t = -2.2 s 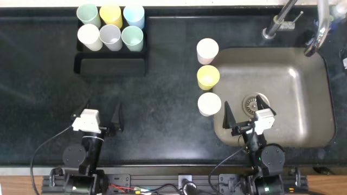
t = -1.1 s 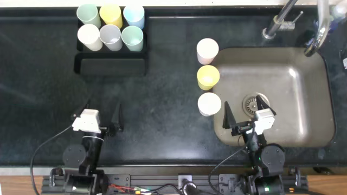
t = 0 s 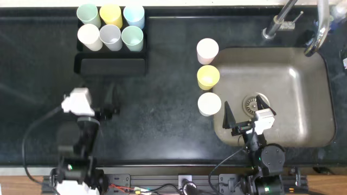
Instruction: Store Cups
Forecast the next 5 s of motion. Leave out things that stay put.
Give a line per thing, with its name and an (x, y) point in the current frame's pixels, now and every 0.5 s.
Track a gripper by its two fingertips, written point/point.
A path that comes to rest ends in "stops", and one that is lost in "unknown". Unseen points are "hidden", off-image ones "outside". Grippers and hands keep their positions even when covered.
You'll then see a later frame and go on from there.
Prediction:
pink cup: (208, 51) (208, 51) (208, 51) (208, 51) (208, 51) (207, 51) (206, 50) (203, 49) (161, 42) (119, 43) (93, 52)
robot's left gripper: (83, 82)/(113, 84) (117, 32)/(148, 39) (163, 35)/(192, 36) (175, 47)/(202, 48) (179, 42)/(204, 43) (182, 45)/(201, 46) (191, 45)/(196, 45) (194, 45)/(194, 45) (159, 25)/(159, 25) (63, 60)/(63, 60) (61, 61)/(61, 61)

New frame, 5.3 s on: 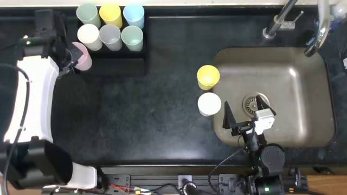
pink cup: (79, 56) (81, 57) (82, 57) (84, 60) stops
robot's left gripper: (67, 61)/(67, 61) (70, 62)/(70, 62) (71, 62)/(71, 62) (74, 65)/(74, 65) (74, 65)/(75, 65) (73, 66)/(75, 64) (70, 67)/(77, 60) (82, 49)/(102, 35) (165, 53)/(189, 50) (182, 70)/(205, 70) (185, 74)/(204, 75)

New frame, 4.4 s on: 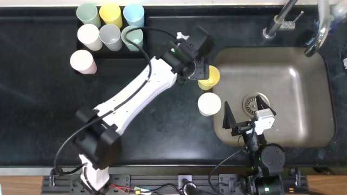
yellow cup: (208, 77) (208, 77) (205, 75) (193, 64) (111, 39) (103, 52) (102, 58) (106, 58) (107, 58) (106, 59) (104, 60)
robot's left gripper: (181, 70)/(204, 70) (185, 74)/(204, 75) (195, 73)/(196, 73) (180, 62)/(180, 62) (104, 46)/(104, 46) (96, 64)/(96, 64) (102, 68)/(102, 68) (106, 69)/(106, 68) (106, 66)/(106, 66) (104, 68)/(104, 68) (104, 69)/(104, 69)

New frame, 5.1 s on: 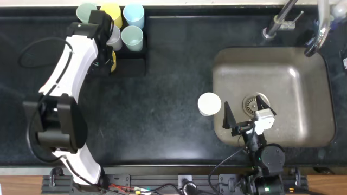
robot's left gripper: (104, 70)/(104, 69) (103, 72)/(104, 69) (99, 70)/(102, 55) outside (43, 27)/(78, 20) (72, 68)/(108, 75) (78, 88)/(113, 94) (90, 95)/(120, 102) (83, 99)/(112, 100) stops

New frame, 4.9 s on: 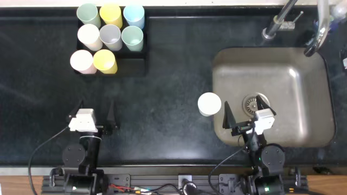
robot's right gripper: (227, 102)/(256, 96) (227, 102)/(256, 96) (227, 102)/(256, 96) (227, 91)/(259, 83) (229, 86)/(263, 79) (220, 99)/(250, 95) (216, 100)/(244, 97) (215, 107)/(240, 104) (216, 107)/(233, 104) (215, 109)/(226, 107) (220, 107)/(221, 107)

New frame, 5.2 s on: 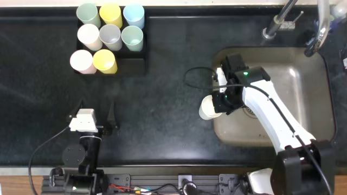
white cup: (211, 107) (209, 63) (170, 28) (138, 52) (140, 57) (137, 54) (135, 53) (135, 55) (136, 57) stops
robot's right gripper: (220, 107)/(221, 107) (220, 57)/(220, 57) (178, 29)/(178, 29) (150, 54)/(150, 54) (150, 58)/(151, 58) (147, 55)/(147, 55) (146, 57)/(146, 57) (145, 56)/(145, 56) (146, 59)/(147, 59) stops

